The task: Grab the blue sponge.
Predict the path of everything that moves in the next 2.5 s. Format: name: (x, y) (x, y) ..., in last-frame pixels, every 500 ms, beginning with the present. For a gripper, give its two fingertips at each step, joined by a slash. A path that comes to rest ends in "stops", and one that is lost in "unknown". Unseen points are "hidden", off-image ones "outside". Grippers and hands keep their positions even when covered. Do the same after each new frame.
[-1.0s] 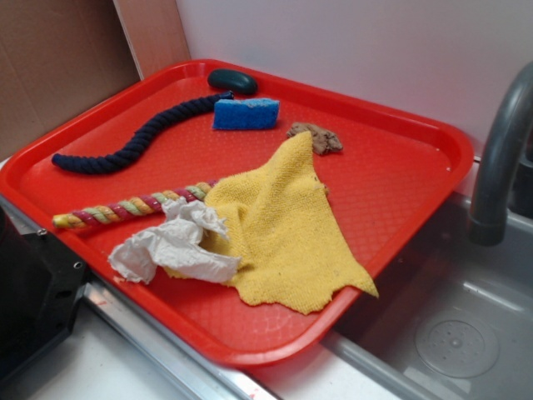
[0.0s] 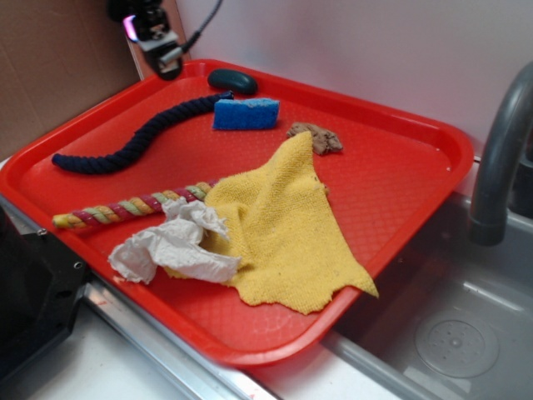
blue sponge: (246, 114) (246, 114) (242, 119) (219, 114) (122, 61) (67, 10)
robot's right gripper: (137, 34)/(163, 61) (238, 58)/(247, 87) (265, 98)/(267, 126) (247, 120)/(250, 138) (148, 50)/(164, 62) outside

